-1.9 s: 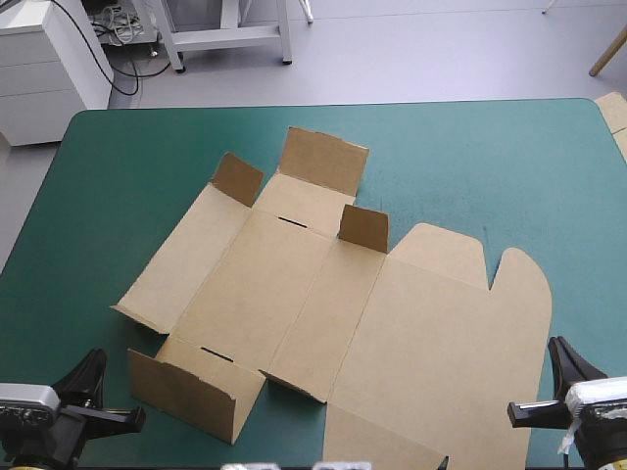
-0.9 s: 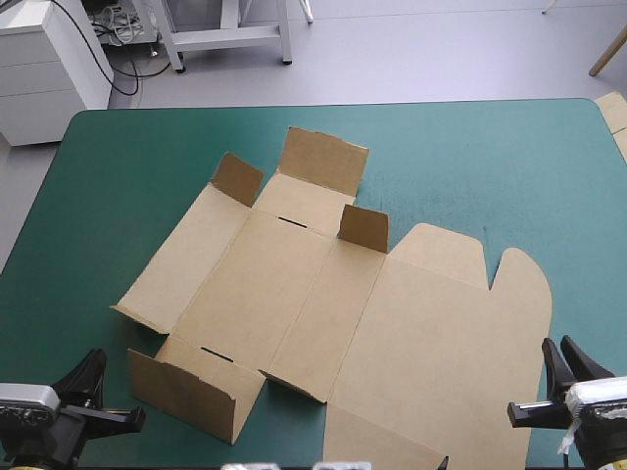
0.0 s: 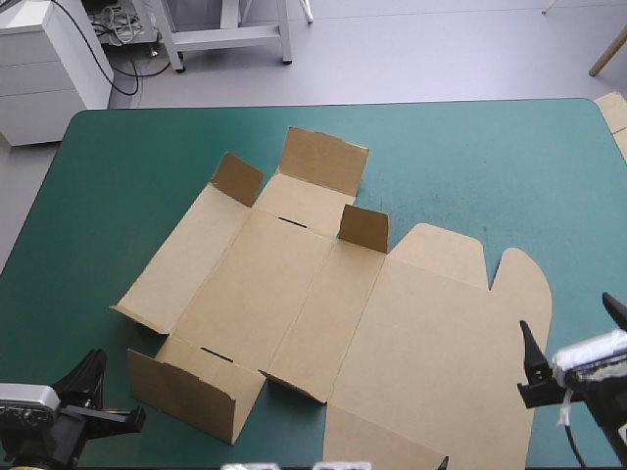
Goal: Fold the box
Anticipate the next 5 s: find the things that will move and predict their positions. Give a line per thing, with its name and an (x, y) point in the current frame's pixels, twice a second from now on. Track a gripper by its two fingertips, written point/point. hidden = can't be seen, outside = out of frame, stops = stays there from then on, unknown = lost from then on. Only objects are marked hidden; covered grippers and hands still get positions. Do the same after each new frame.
brown cardboard box: (347, 315) (347, 315) (347, 315) (347, 315) (347, 315) (342, 312) (332, 303) (321, 295) (315, 290) stops
right gripper: (522, 321)/(604, 293) (454, 270)/(516, 241) (386, 221)/(428, 192) (361, 227)/(384, 201) (362, 233)/(372, 219) (355, 226)/(357, 220) (336, 218)/(336, 212) (323, 215)/(322, 209) (320, 213)/(321, 206) (331, 206)/(344, 190) (341, 199)/(367, 173)

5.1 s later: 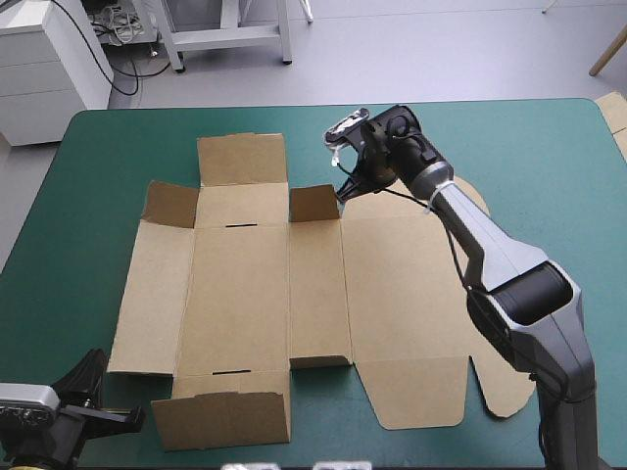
brown cardboard box: (315, 291) (315, 291) (315, 291) (315, 291) (315, 291) (316, 291) (316, 291) (317, 289) (317, 288) (314, 275) (326, 291)
left gripper: (95, 350)/(102, 351) (83, 350)/(113, 351) (79, 346)/(137, 347) (66, 273)/(126, 275) (84, 248)/(130, 258) (113, 280)/(130, 290) (167, 322)/(177, 316) (172, 324)/(179, 319) (162, 322)/(167, 319) (164, 253)/(168, 252) (205, 197)/(206, 201)
right gripper: (342, 198)/(369, 171) (408, 202)/(461, 182) (453, 250)/(514, 232) (507, 297)/(577, 284) (527, 339)/(593, 331) (526, 344)/(591, 336) (524, 347)/(590, 338) (522, 348)/(588, 339) stops

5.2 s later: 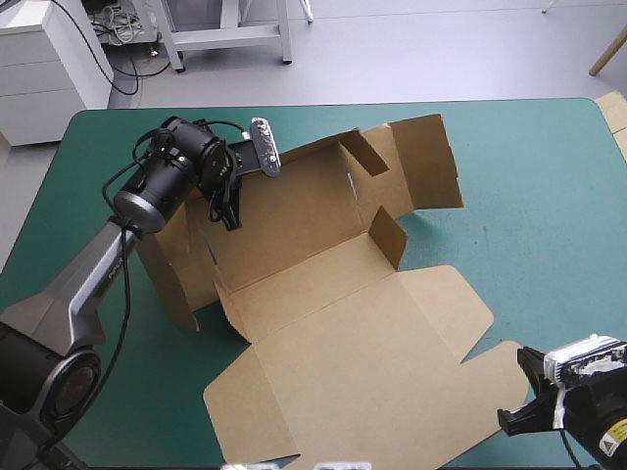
brown cardboard box: (330, 296) (354, 307) (370, 314) (367, 325) (353, 322) (357, 323) (361, 323) (361, 323) (361, 323) (356, 324) (350, 325)
left gripper: (218, 179)/(218, 184) (264, 183)/(265, 189) (298, 191)/(299, 198) (298, 206)/(298, 213) (291, 195)/(290, 202) (296, 196)/(295, 203) stops
right gripper: (519, 350)/(585, 340) (515, 351)/(582, 341) (514, 351)/(581, 341) (514, 351)/(581, 341) (512, 350)/(579, 339) (493, 332)/(563, 320) (478, 298)/(549, 286) (478, 196)/(521, 191) (477, 185)/(488, 184) (483, 207)/(491, 208) (477, 233)/(485, 237)

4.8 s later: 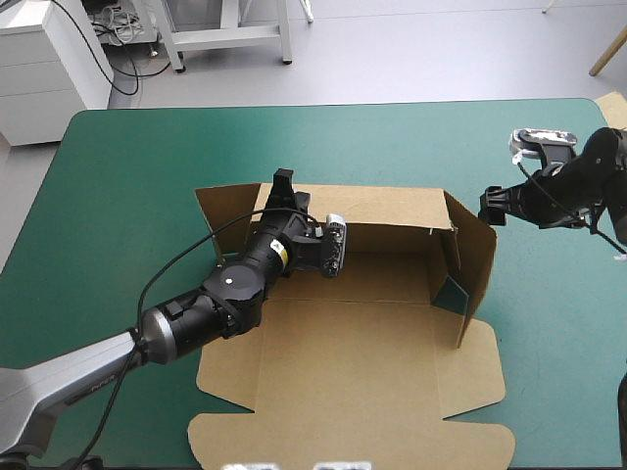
brown cardboard box: (351, 324) (348, 325) (347, 325) (346, 325) (346, 325) (333, 328) (328, 323) (336, 304) (344, 286) (349, 276) (351, 278)
left gripper: (300, 197)/(299, 204) (300, 197)/(299, 204) (301, 197)/(300, 204) (301, 197)/(300, 204) (301, 197)/(300, 204) (306, 185)/(300, 227) (295, 175)/(291, 236) (261, 170)/(266, 224) (228, 165)/(241, 212) (170, 175)/(180, 211) (97, 213)/(97, 231)
right gripper: (482, 216)/(490, 219) (466, 249)/(472, 254) (429, 269)/(434, 275) (410, 269)/(417, 271) (389, 271)/(441, 259) (404, 264)/(430, 259) (413, 250)/(424, 248) (413, 224)/(423, 222) (413, 198)/(423, 196) (413, 184)/(423, 182) (416, 185)/(426, 184)

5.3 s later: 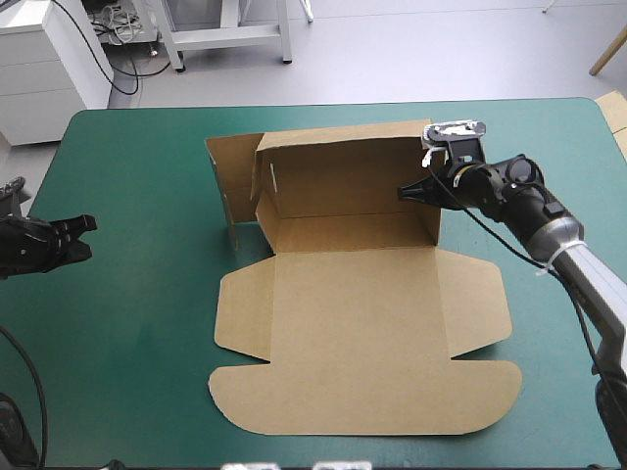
brown cardboard box: (355, 278) (335, 269) (334, 321) (354, 319) (357, 316) (358, 314) (358, 314) (358, 314) (358, 314) (370, 315) (366, 297)
left gripper: (86, 242)/(91, 254) (86, 242)/(91, 254) (86, 242)/(91, 253) (87, 242)/(92, 253) (87, 241)/(92, 252) (87, 240)/(92, 251) (89, 239)/(94, 250) (89, 239)/(94, 250) (89, 239)/(94, 250) (89, 237)/(94, 247) (103, 239)/(108, 248)
right gripper: (419, 184)/(429, 183) (409, 163)/(417, 162) (412, 223)/(420, 222) (417, 216)/(426, 214) (406, 194)/(415, 193) (394, 171)/(403, 169) (409, 174)/(417, 172) (406, 192)/(419, 188) (400, 212)/(418, 206) (409, 206)/(420, 202) (420, 185)/(429, 182)

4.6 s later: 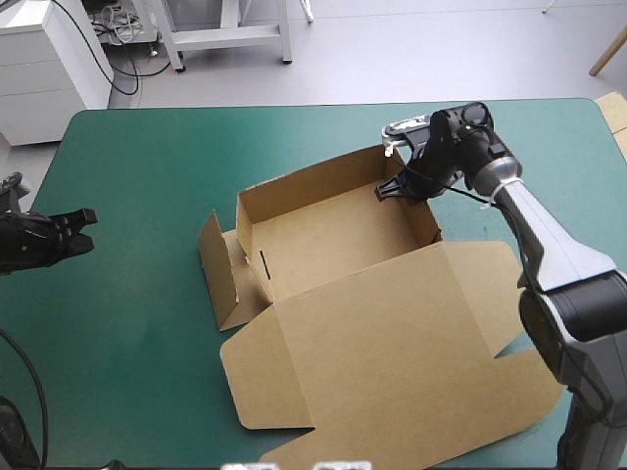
brown cardboard box: (373, 315) (363, 292) (356, 275) (348, 259) (343, 240) (354, 246) (364, 252) (360, 253) (339, 254) (330, 260) (326, 292)
left gripper: (89, 236)/(94, 246) (107, 240)/(112, 248) (128, 238)/(133, 245) (157, 218)/(160, 225) (188, 194)/(190, 201) (217, 180)/(219, 188) (246, 167)/(247, 175) (270, 177)/(271, 185) (263, 173)/(265, 181) (218, 164)/(244, 173) (235, 193)/(250, 196)
right gripper: (411, 203)/(420, 200) (423, 180)/(432, 177) (430, 163)/(439, 160) (427, 152)/(436, 150) (424, 139)/(433, 137) (425, 139)/(434, 137) (427, 139)/(435, 137) (420, 138)/(429, 136) (402, 144)/(411, 142) (407, 157)/(416, 156) (408, 198)/(417, 198)

